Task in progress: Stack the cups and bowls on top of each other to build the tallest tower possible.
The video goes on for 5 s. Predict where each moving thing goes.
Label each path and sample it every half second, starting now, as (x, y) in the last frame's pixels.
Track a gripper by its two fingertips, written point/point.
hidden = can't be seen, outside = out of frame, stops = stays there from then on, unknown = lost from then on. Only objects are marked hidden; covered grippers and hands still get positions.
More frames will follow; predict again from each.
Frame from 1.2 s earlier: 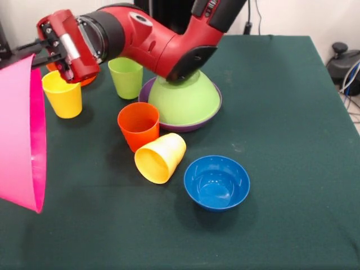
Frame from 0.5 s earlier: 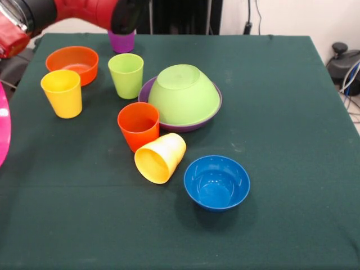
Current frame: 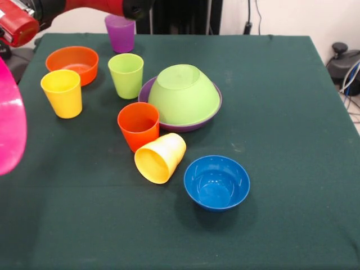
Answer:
large pink bowl: (9, 118) (13, 121) (14, 132) (15, 150) (16, 170) (28, 188) (46, 191) (53, 180) (56, 170) (59, 153) (72, 137)
gripper: outside outside outside outside outside outside (18, 137)/(18, 137) (40, 133)/(40, 133) (48, 128)/(48, 128) (62, 105)/(62, 105) (89, 92)/(89, 92)

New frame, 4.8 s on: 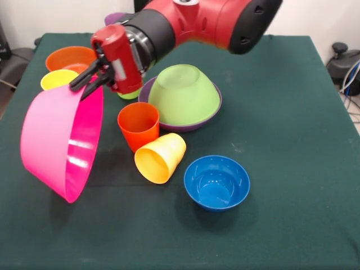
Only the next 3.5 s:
large pink bowl: (62, 138) (78, 136) (81, 136) (85, 140) (92, 145) (107, 150) (110, 151) (120, 144)
orange cup: (139, 127) (139, 127) (139, 127) (139, 127) (142, 128) (147, 129) (148, 129) hidden
light yellow cup: (160, 158) (160, 158) (160, 158) (160, 158) (161, 159) (169, 162) stops
gripper: (77, 95)/(77, 95) (100, 90)/(100, 90) (100, 89)/(100, 89) (104, 95)/(104, 95) (118, 104)/(118, 104) (138, 112)/(138, 112) (143, 118)/(142, 114) (143, 129)/(139, 108)

